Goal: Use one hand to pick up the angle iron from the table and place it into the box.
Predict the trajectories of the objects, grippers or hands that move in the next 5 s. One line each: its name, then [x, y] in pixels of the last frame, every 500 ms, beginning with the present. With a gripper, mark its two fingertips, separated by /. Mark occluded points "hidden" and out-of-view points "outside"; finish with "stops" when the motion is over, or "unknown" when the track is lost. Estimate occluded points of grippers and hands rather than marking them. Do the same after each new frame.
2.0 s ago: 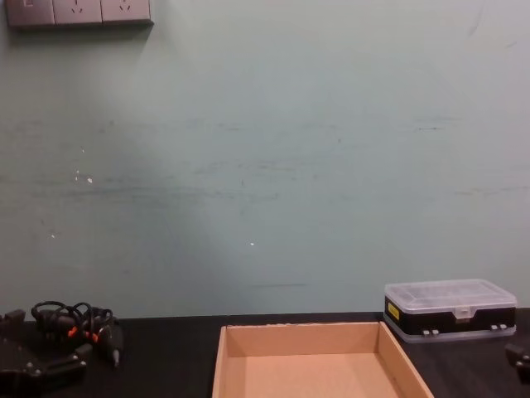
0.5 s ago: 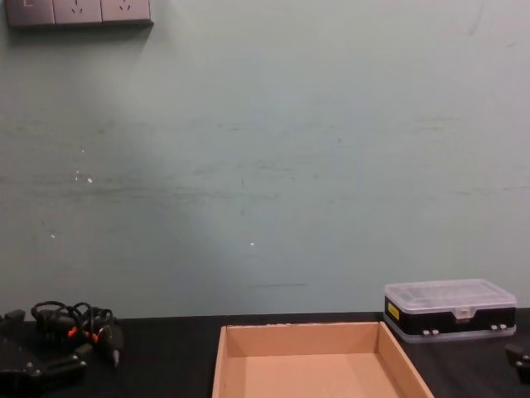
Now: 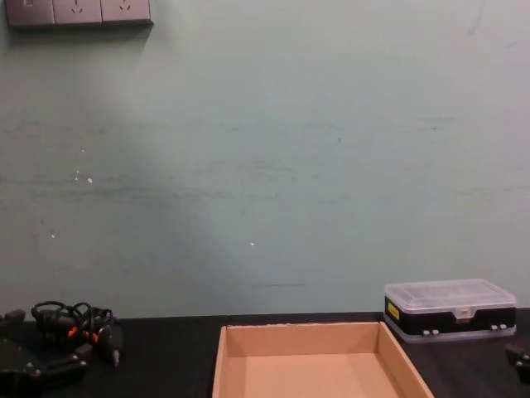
robot's right gripper: [513, 354]/outside [513, 324]/outside [522, 335]/outside outside outside outside outside outside outside outside outside

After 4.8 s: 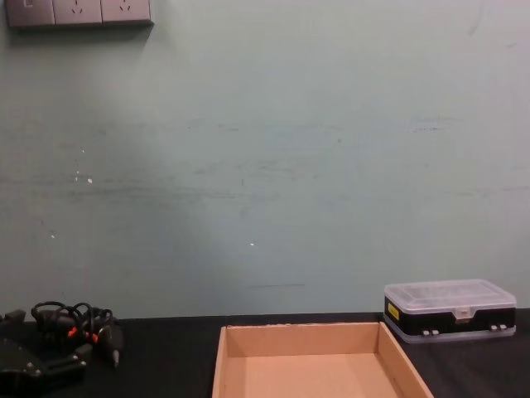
small metal angle bracket: hidden [433, 343] [402, 344] [363, 345] [358, 359] [349, 381] [350, 387] stops
robot's right gripper: outside [446, 372]/[454, 366] [373, 318]/[381, 313] [349, 343]/[357, 337] [350, 366]/[357, 360] [350, 375]/[360, 367] [339, 376]/[372, 353] [342, 353]/[394, 322] [376, 329]/[429, 297] [421, 343]/[453, 292] outside/[459, 337]

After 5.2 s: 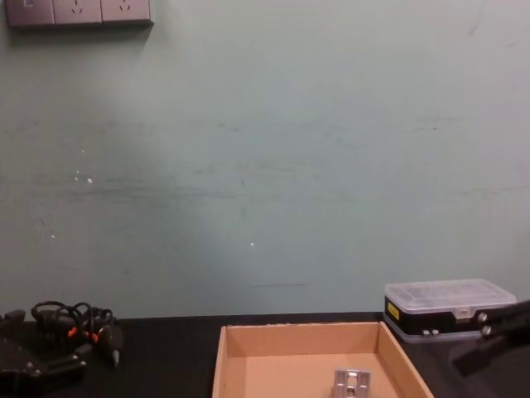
small metal angle bracket: hidden hidden hidden hidden hidden hidden hidden hidden hidden [330, 396] [311, 383]
robot's right gripper: outside/[460, 361] outside outside outside outside outside outside outside outside outside [316, 329]/[319, 324]

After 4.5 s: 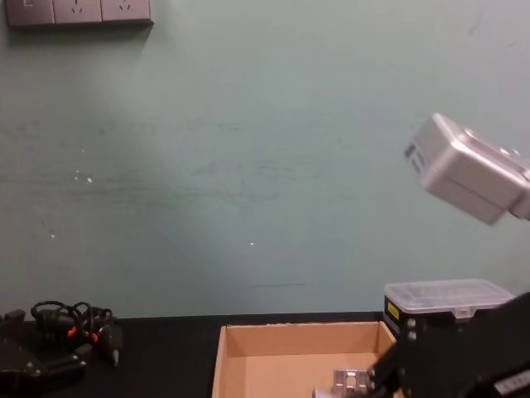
small metal angle bracket: [330, 396] [311, 383] [292, 370] [279, 372] [277, 386] [274, 396] stops
robot's right gripper: outside [316, 329]/[319, 324] [284, 334]/[288, 330] [274, 371]/[278, 367] [273, 384]/[279, 378] [264, 385]/[290, 360] [273, 352]/[320, 314] [304, 360]/[353, 315] outside/[336, 370] outside outside

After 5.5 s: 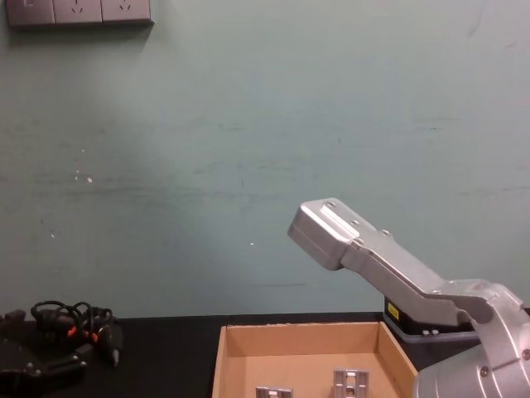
large metal angle bracket: hidden hidden hidden hidden [314, 372] [337, 296] [300, 309] [288, 330] [294, 360] [307, 381] [306, 381]
robot's right gripper: outside outside outside outside [330, 346]/[335, 343] [353, 271]/[358, 269] [307, 290]/[311, 288] [295, 311]/[299, 309] [299, 340]/[303, 337] [305, 352]/[313, 347] [296, 340]/[327, 322]

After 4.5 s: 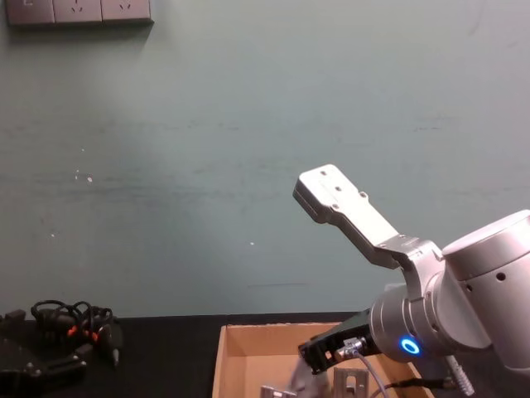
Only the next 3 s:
robot's right gripper: [305, 352]/[313, 347] [296, 340]/[327, 322] [298, 306]/[353, 277] [336, 283]/[392, 241] [377, 302]/[432, 252] stops

